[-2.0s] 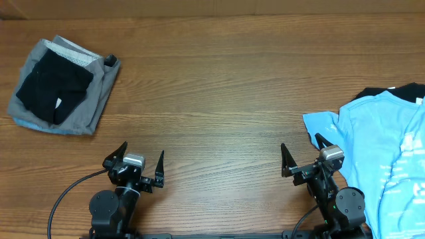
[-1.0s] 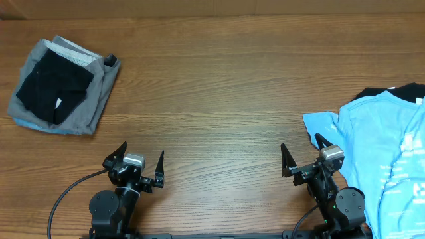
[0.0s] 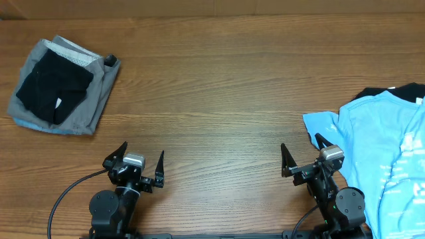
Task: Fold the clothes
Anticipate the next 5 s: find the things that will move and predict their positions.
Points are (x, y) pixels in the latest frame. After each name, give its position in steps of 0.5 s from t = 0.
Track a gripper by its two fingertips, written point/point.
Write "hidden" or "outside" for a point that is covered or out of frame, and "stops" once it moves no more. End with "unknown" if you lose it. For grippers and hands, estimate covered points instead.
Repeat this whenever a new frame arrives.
robot's left gripper: (127, 143)/(161, 151) (127, 143)/(161, 151) (127, 143)/(161, 151) (127, 143)/(161, 151) (127, 143)/(161, 151) (127, 143)/(161, 151) (127, 143)/(161, 151) (127, 143)/(161, 151) (128, 144)/(162, 151) (130, 143)/(165, 152) (126, 123)/(161, 121)
robot's right gripper: (282, 146)/(315, 136) (282, 146)/(315, 136) (282, 146)/(315, 136) (282, 146)/(315, 136) (282, 146)/(315, 136) (282, 146)/(315, 136) (282, 146)/(315, 136) (282, 146)/(315, 136) (281, 146)/(313, 136) (274, 157)/(301, 145) (282, 121)/(318, 122)

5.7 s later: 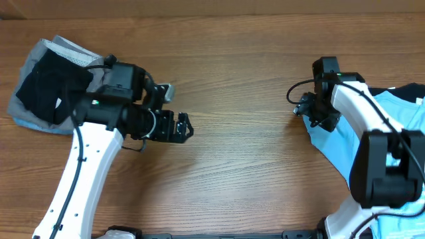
light blue t-shirt: (389, 161) (389, 161) (381, 160) (367, 160) (355, 159) (355, 159) (355, 159) (353, 160) (351, 161) (346, 161) (320, 151)
black garment: (406, 123) (406, 123) (402, 123) (394, 124) (388, 125) (388, 125) (388, 125) (384, 125) (380, 125) (376, 125) (367, 124)
robot's left gripper: (161, 131)/(192, 131) (165, 131)/(197, 137) (164, 131)/(196, 137) (159, 138)/(192, 144) (163, 124)/(196, 130) (237, 135)/(261, 146) (262, 153)/(277, 160) (277, 161)/(282, 163) (261, 143)/(261, 143) (247, 114)/(247, 114) (197, 109)/(198, 109)
robot's right gripper: (302, 116)/(322, 127) (305, 116)/(324, 128) (314, 126)/(314, 126) (268, 108)/(268, 108) (261, 107)/(272, 110) (308, 106)/(320, 113) (316, 108)/(331, 117) (316, 111)/(331, 121) (329, 110)/(348, 126) (358, 111)/(376, 134) (357, 108)/(376, 131)

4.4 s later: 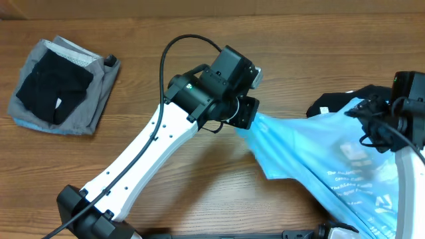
light blue t-shirt: (349, 162) (331, 155) (298, 144) (280, 139) (273, 141) (267, 147) (266, 149) (266, 149) (275, 146) (320, 131) (320, 131)
black garment: (377, 125) (372, 125) (350, 121) (329, 117) (326, 117) (329, 118) (329, 118) (329, 118) (343, 117) (396, 114) (396, 114)
robot's left gripper: (249, 114)/(249, 114) (213, 112)/(213, 112) (158, 105)/(158, 105) (134, 91)/(134, 91) (133, 92)/(133, 92) (114, 81)/(117, 81) (114, 81)/(128, 78) (122, 86)/(142, 83) (145, 87)/(164, 87) (192, 94)/(211, 98) (207, 99)/(225, 104)
robot's right gripper: (356, 111)/(373, 133) (357, 110)/(377, 133) (350, 112)/(369, 132) (365, 124)/(367, 127) (347, 137)/(347, 137) (423, 138)/(423, 138) (359, 82)/(377, 104) (347, 98)/(357, 105) (412, 85)/(412, 85) outside outside

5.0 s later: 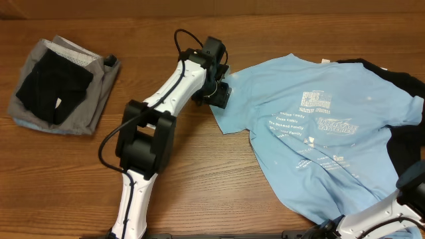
light blue t-shirt: (320, 131) (320, 131) (297, 127) (275, 130) (276, 130) (274, 116) (249, 110) stops
black garment: (396, 114) (396, 114) (372, 106) (352, 102) (357, 102) (384, 116) (385, 121) (386, 123) (389, 130) stops
robot's left gripper: (207, 99)/(225, 104) (211, 104)/(211, 104) (162, 80)/(162, 80) (140, 72)/(140, 72) (133, 76)/(134, 76) (100, 84)/(100, 84) (91, 79)/(104, 76) (101, 74)/(117, 71) (103, 77)/(119, 74) stops
robot's right gripper: outside outside (415, 80)/outside (359, 104)/(376, 124) (388, 107)/(388, 107) outside outside (373, 139)/(373, 139) outside (370, 96)/(370, 96) (343, 121)/(343, 121)

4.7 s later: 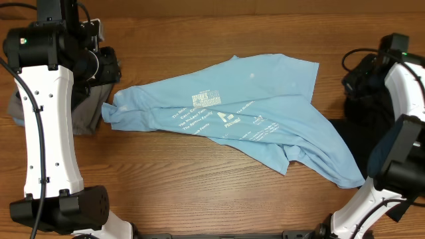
black garment: (389, 130) (390, 131) (397, 146) (397, 146) (398, 146) (398, 146) (398, 146) (398, 146) (398, 146) (402, 156) (407, 182)
robot's left gripper: (104, 77)/(120, 74) (105, 77)/(121, 73) (104, 75)/(121, 71) (104, 77)/(122, 73) (103, 77)/(123, 73) (102, 75)/(123, 71) (107, 75)/(128, 71) (108, 75)/(128, 71) (108, 75)/(128, 71) (111, 78)/(131, 73) (111, 80)/(131, 75)
robot's right gripper: (346, 93)/(346, 93) (369, 149)/(369, 149) outside (372, 134)/(372, 134) (401, 181)/(401, 182) (420, 141)/(421, 145) (367, 121)/(367, 121) outside (382, 111)/(388, 127) (372, 120)/(378, 125) outside

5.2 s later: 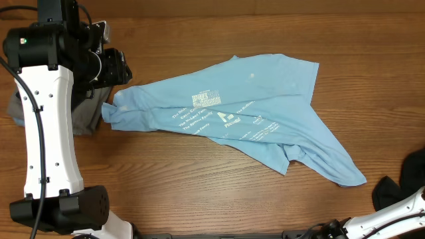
light blue t-shirt: (247, 112) (247, 112) (247, 112) (247, 112) (260, 110) (282, 108) (287, 108) (287, 108) (283, 111) stops
robot's left gripper: (111, 80)/(131, 75) (110, 81)/(133, 76) (137, 81)/(161, 81) (144, 82)/(168, 83) (143, 81)/(167, 83) (148, 83)/(169, 84) (172, 93)/(190, 90) (193, 108)/(194, 107) (183, 130)/(183, 130) (167, 111)/(178, 112) (157, 115)/(176, 115)
robot's right gripper: outside (414, 55)/(421, 76) (313, 52)/(334, 63) (306, 72)/(319, 77) (324, 83)/(324, 83) (373, 84)/(379, 89) (358, 81)/(364, 87) (353, 76)/(359, 83) (343, 71)/(353, 79) (311, 71)/(323, 78) (329, 49)/(346, 57)

